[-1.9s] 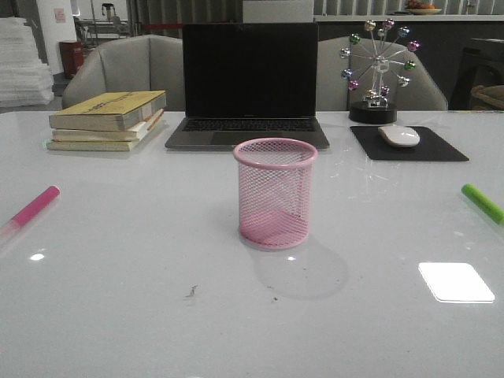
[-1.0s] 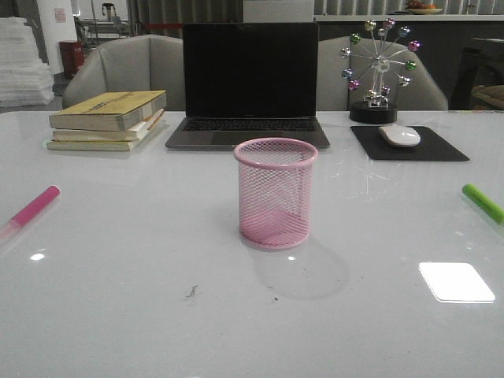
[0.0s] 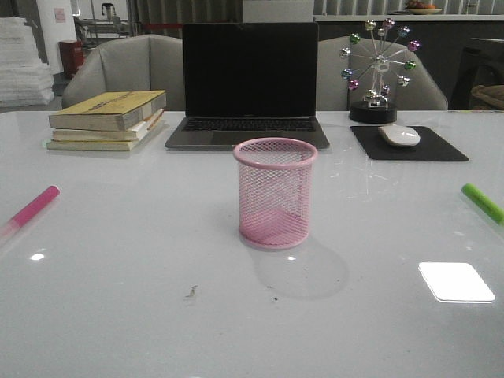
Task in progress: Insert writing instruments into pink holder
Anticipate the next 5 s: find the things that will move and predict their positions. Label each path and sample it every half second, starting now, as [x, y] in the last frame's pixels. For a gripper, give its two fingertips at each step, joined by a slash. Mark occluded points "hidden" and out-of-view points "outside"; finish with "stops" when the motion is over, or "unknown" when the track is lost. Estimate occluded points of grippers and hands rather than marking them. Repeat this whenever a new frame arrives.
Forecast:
green highlighter pen: [488, 207] [488, 207] [488, 207] [488, 207] [489, 208] [460, 185] [391, 126] [321, 66] [295, 100] [278, 150] [268, 178]
robot's right gripper: outside outside outside [470, 192]/outside [458, 200]/[498, 202] [466, 199]/[488, 200] [438, 87]/[462, 87] outside [263, 94]/[287, 92] [275, 61]/[316, 60] [448, 117]/[492, 107]

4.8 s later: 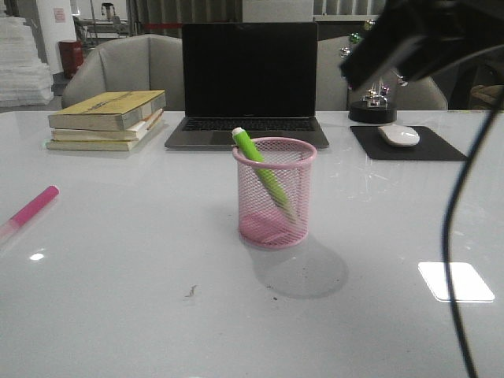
pink highlighter pen: [26, 214] [26, 214] [26, 214] [26, 214] [26, 214] [25, 215] [17, 203] [9, 134] [102, 78] [245, 80] [300, 141]
robot's left gripper: outside outside outside [8, 170]/[48, 174] [27, 188]/[64, 190] [43, 199]/[76, 199] [46, 200]/[62, 200] [7, 102]/[25, 103] [112, 6]/[130, 4] [282, 6]/[301, 3] [309, 67]/[339, 66]
robot's right gripper: [363, 79]/[409, 75] [465, 129]/outside stops

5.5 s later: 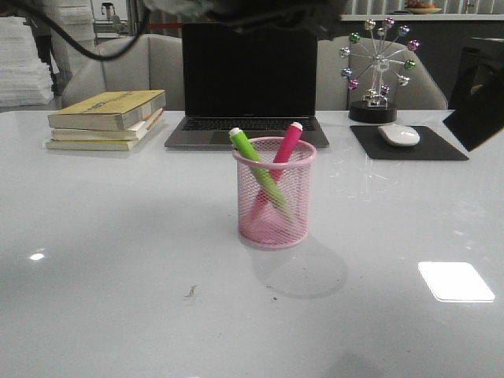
robot's left gripper: [297, 27]/[335, 31] outside outside outside outside outside stops
robot's right gripper: [468, 131]/outside [468, 131]/outside [468, 131]/outside [485, 129]/[500, 124] [485, 129]/[501, 125] [486, 129]/[501, 125] [486, 130]/[501, 126] [486, 130]/[501, 126] [486, 130]/[501, 126] outside outside

